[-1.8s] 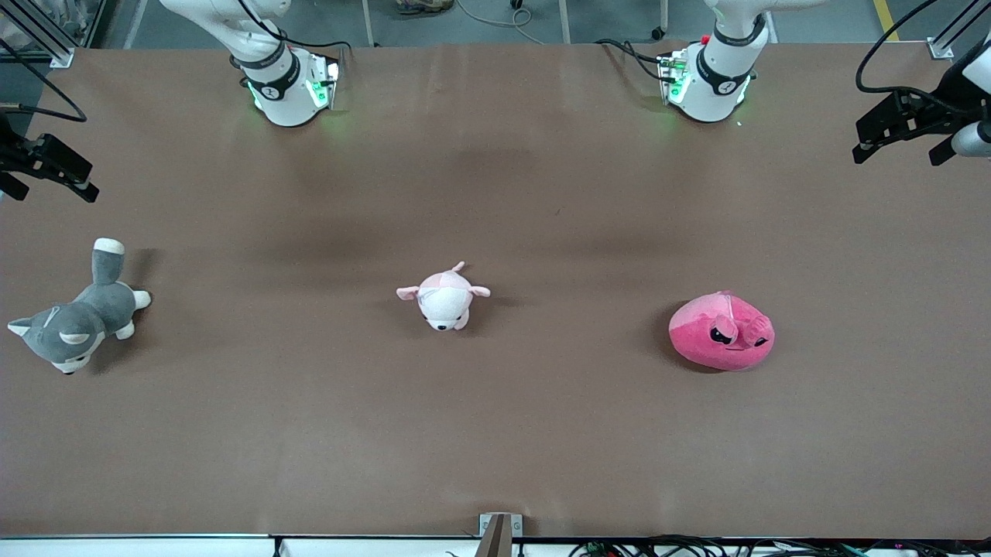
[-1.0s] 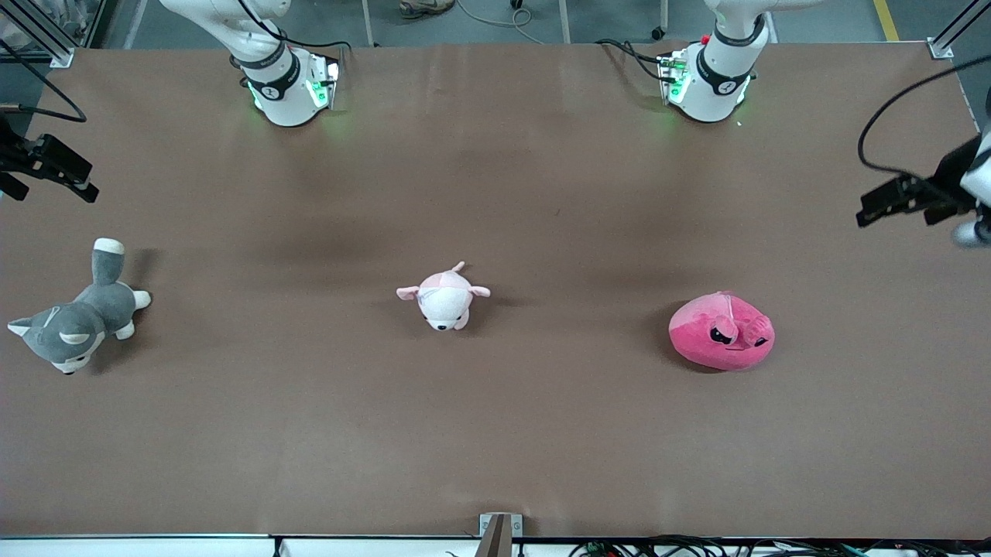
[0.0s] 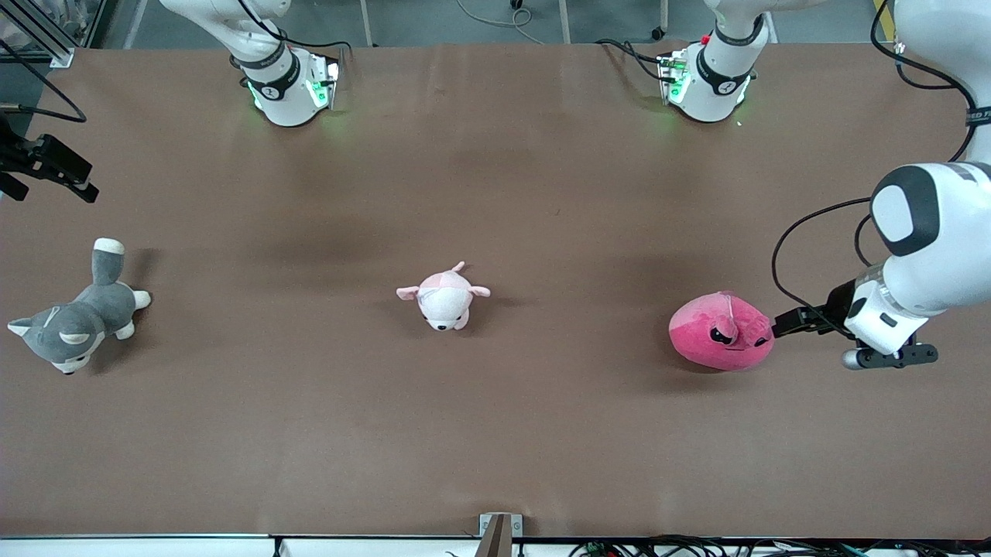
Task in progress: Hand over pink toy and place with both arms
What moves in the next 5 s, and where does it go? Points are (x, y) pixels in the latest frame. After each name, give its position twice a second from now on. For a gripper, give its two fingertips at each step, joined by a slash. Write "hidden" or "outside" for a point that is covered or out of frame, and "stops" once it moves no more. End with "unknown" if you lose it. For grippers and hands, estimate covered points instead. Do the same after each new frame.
bright pink round plush toy: (722, 331) (722, 331) (721, 332) (715, 352) (638, 323) (489, 262) (448, 246) (408, 230) (372, 217) stops
robot's left gripper: (778, 333)/(820, 330) (756, 340)/(792, 336) (755, 339)/(767, 338) (743, 342)/(747, 341) (665, 312)/(670, 311) (507, 244)/(512, 243) (411, 205)/(415, 204) (380, 194)/(385, 192) stops
robot's right gripper: (27, 195)/(93, 198) (27, 196)/(93, 198) (26, 196)/(92, 198) (28, 197)/(93, 199) (33, 175)/(97, 175) (44, 173)/(107, 172) (148, 178)/(198, 163) (241, 195)/(269, 178) (275, 196)/(303, 178) (292, 198)/(320, 178) (304, 204)/(333, 184)

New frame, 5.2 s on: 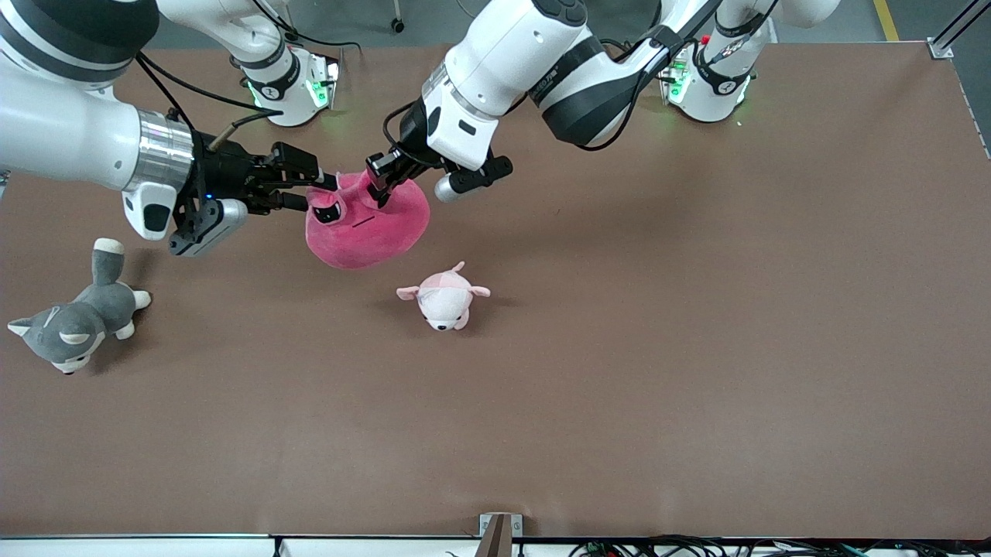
bright pink round plush toy: (367, 221) (366, 223) (360, 226) (324, 237) (226, 275) (233, 304) (238, 314) (246, 314) (258, 314) stops
robot's left gripper: (372, 194)/(377, 193) (372, 195)/(377, 193) (366, 200)/(386, 193) (407, 234)/(451, 215) (545, 285)/(593, 262) (726, 289)/(784, 271) (846, 235)/(914, 225) (866, 184)/(939, 182) (877, 179)/(949, 176) (868, 184)/(940, 182) (852, 177)/(921, 178)
robot's right gripper: (310, 204)/(337, 185) (325, 199)/(330, 195) (325, 198)/(329, 196) (292, 204)/(295, 203) (193, 252)/(196, 251) (197, 284)/(199, 283) (201, 299)/(203, 298) (209, 301)/(210, 301) (220, 303)/(221, 303) (227, 305)/(229, 304) (187, 317)/(202, 310)

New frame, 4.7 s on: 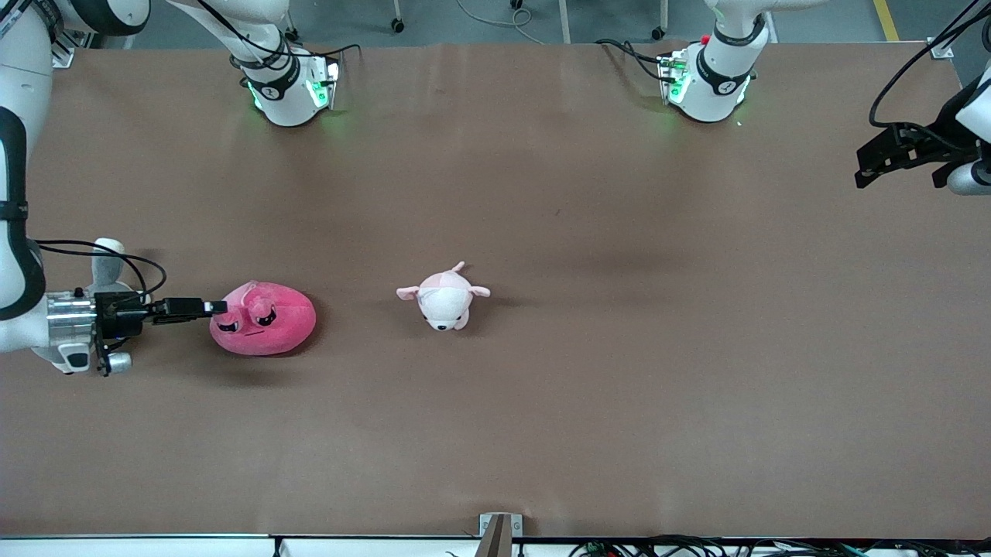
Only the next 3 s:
robot's left gripper: (860, 182)/(931, 182) (844, 176)/(913, 178) (843, 170)/(912, 172) (844, 172)/(913, 174) (844, 173)/(913, 174) (845, 174)/(914, 175) (853, 174)/(924, 175)
robot's right gripper: (219, 309)/(225, 306) (148, 315)/(172, 307) (61, 285)/(101, 280) (33, 266)/(95, 262) (1, 260)/(68, 265) outside/(50, 258) outside/(61, 231)

